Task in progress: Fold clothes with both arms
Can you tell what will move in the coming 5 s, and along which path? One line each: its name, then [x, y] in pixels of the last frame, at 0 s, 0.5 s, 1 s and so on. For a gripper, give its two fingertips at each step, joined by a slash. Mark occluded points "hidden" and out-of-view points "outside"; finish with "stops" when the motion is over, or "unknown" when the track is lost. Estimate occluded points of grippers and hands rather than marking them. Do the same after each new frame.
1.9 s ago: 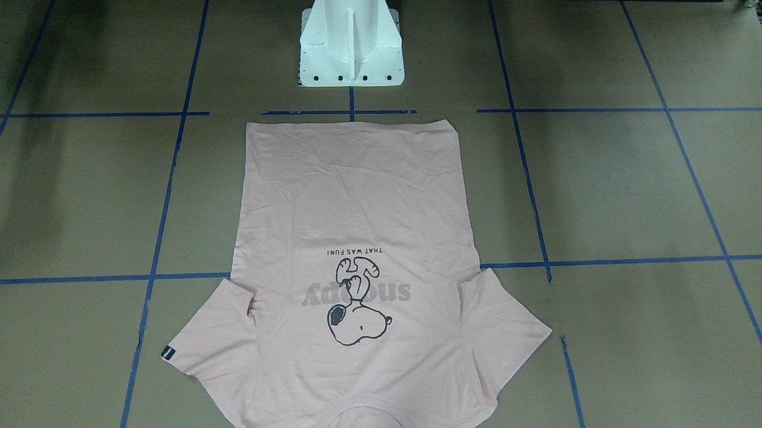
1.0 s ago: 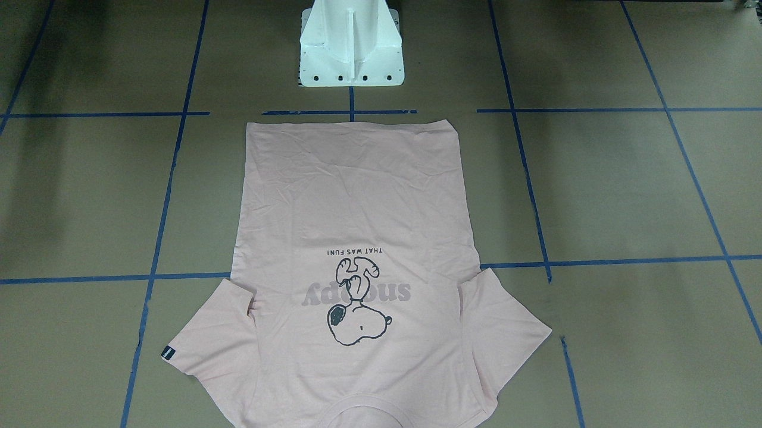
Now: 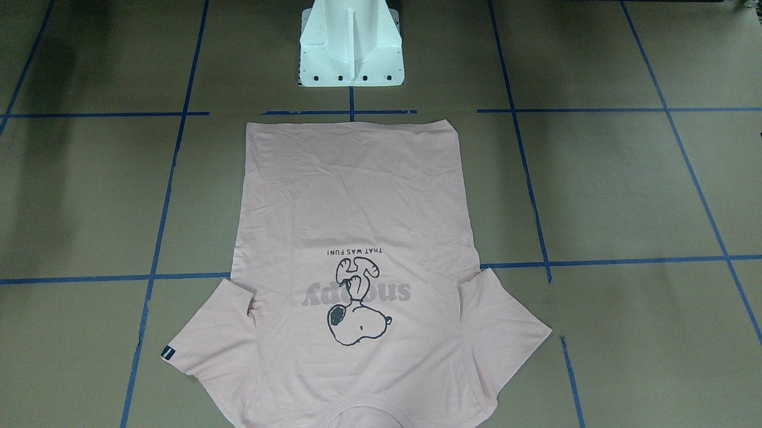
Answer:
robot's right gripper: outside [26, 236]/outside [127, 315]/[92, 319] [166, 342]/[132, 341] [180, 352]/[148, 349] [183, 357]/[153, 352] [176, 355]/[163, 353] [181, 355]/[180, 355] [257, 330]/[256, 330] [269, 344]/[268, 344] [271, 356]/[270, 356]

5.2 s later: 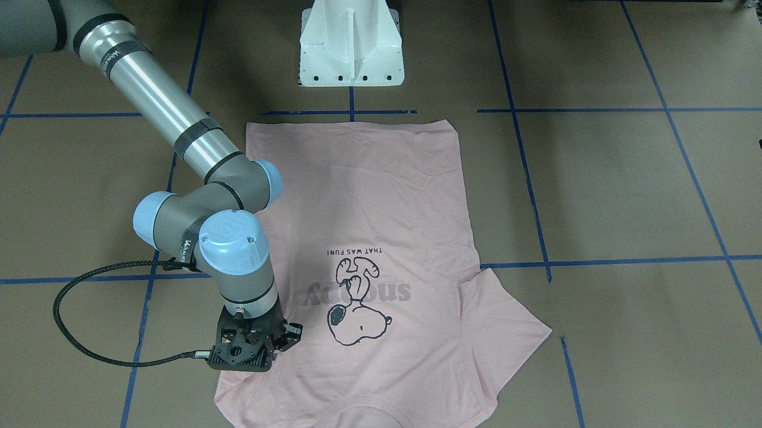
robot's left gripper: outside [761, 188]/[718, 172] [663, 233]/[623, 225] [573, 281]/[535, 278] [567, 313]/[537, 312] [559, 329]/[535, 328] [544, 333]/[543, 333] [485, 323]/[485, 323] [449, 333]/[448, 333] [443, 341]/[442, 341] [443, 319]/[419, 319]
robot's right gripper: [272, 358]/[269, 358] [254, 353]/[215, 352] [148, 301]/[103, 300] [113, 258]/[70, 260] [110, 256]/[68, 258] [110, 256]/[67, 258] [110, 256]/[68, 258] [111, 256]/[68, 258] [110, 258]/[67, 260] [110, 258]/[67, 259] [151, 241]/[110, 242]

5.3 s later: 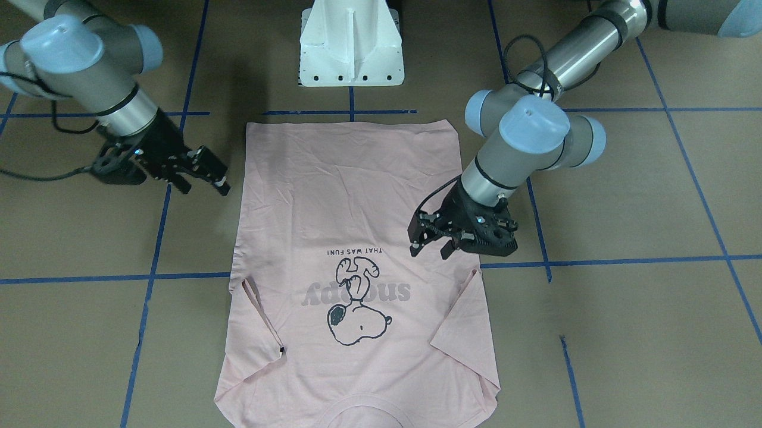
robot's left gripper: [442, 260]/[414, 257] [450, 223]/[422, 218] [454, 222]/[425, 217] [454, 222]/[426, 217] [457, 222]/[428, 217] [458, 222]/[429, 217] [458, 221]/[428, 216] [457, 214]/[427, 209] [456, 153]/[431, 153] [455, 131]/[433, 136] [459, 127]/[441, 132]
robot's right gripper: [223, 196]/[187, 195] [276, 133]/[244, 128] [278, 129]/[250, 120] [272, 134]/[246, 124] [270, 135]/[245, 126] [268, 136]/[244, 127] [264, 135]/[248, 129] [257, 127]/[257, 126] stops

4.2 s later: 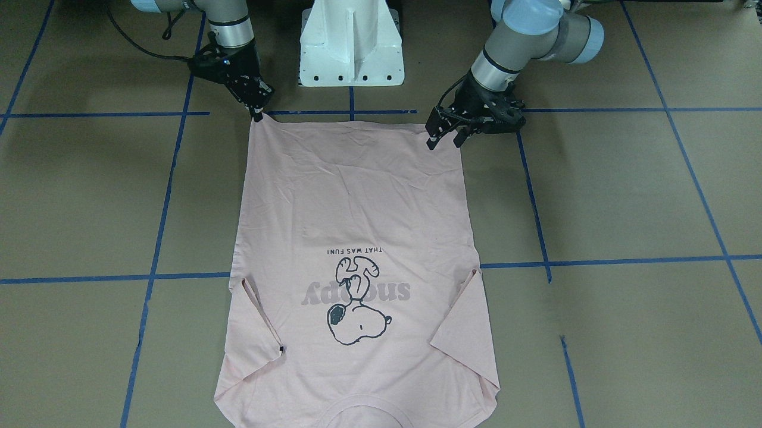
pink Snoopy T-shirt: [356, 284] [356, 284] [356, 284] [356, 282] [355, 271] [353, 259] [354, 268] [356, 290] [356, 294] [356, 298] [356, 301]
robot's left gripper: [454, 140]/[430, 143] [459, 128]/[438, 133] [456, 128]/[442, 132] [444, 120]/[443, 121] [435, 77]/[434, 77] [438, 90]/[438, 90] [451, 181]/[451, 181] [486, 248]/[486, 248] [501, 288]/[501, 288] [498, 329]/[497, 329] [497, 340]/[495, 341]
robot's right gripper: [259, 122]/[258, 122] [259, 121]/[258, 121] [259, 121]/[259, 121] [259, 119]/[259, 119] [244, 81]/[244, 81] [230, 105]/[230, 105] [235, 196]/[234, 196] [209, 277]/[209, 277] [215, 320]/[215, 320] [217, 343]/[217, 342] [222, 348]/[219, 346]

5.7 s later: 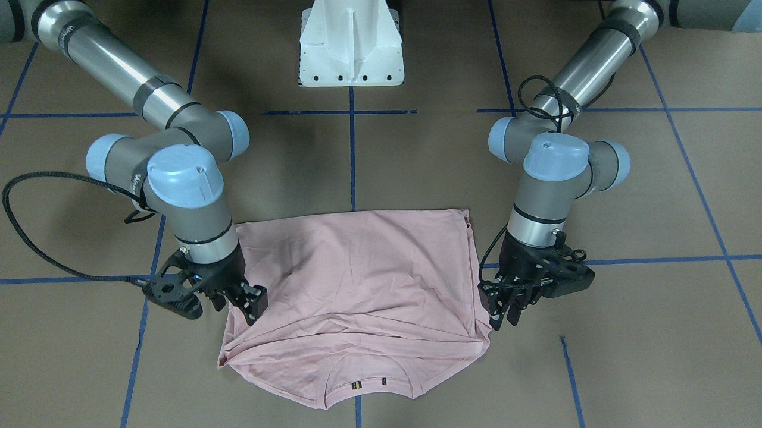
pink Snoopy T-shirt: [356, 301] [356, 301] [356, 301] [355, 301] [343, 276] [319, 224] [294, 171] stops
robot's left gripper: [510, 325]/[493, 330] [518, 317]/[500, 321] [517, 316]/[499, 320] [517, 316]/[499, 320] [514, 316]/[496, 320] [502, 307]/[484, 310] [473, 248]/[457, 250] [436, 183]/[418, 186] [428, 170]/[409, 174] [428, 172]/[411, 176] [420, 175]/[419, 175]
robot's right gripper: [250, 327]/[223, 314] [256, 250]/[226, 237] [252, 244]/[225, 232] [245, 238]/[236, 234] [237, 199]/[237, 199] [253, 89]/[253, 89] [260, 52]/[250, 51] [247, 93]/[215, 87] [240, 116]/[209, 108] stops

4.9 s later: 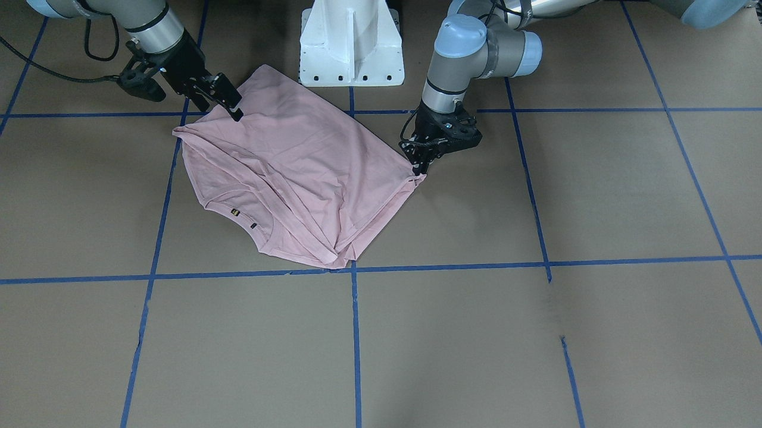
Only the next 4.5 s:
pink Snoopy T-shirt: [294, 171] [294, 171] [294, 171] [294, 171] [294, 171] [325, 188] [362, 234] [373, 249] [375, 252] [376, 254]
robot's left gripper: [422, 175]/[417, 176] [423, 176]/[421, 176] [430, 174]/[412, 179] [426, 178]/[410, 183] [418, 181]/[417, 181] [447, 208]/[446, 208] [461, 307]/[460, 307] [474, 353]/[467, 354] [489, 312]/[467, 313] [491, 299]/[469, 299]
robot's right gripper: [239, 120]/[208, 111] [240, 121]/[208, 112] [239, 122]/[208, 113] [238, 124]/[207, 115] [239, 124]/[208, 115] [238, 125]/[206, 116] [235, 133]/[204, 124] [253, 149]/[222, 140] [302, 168]/[271, 158] [324, 166]/[296, 155]

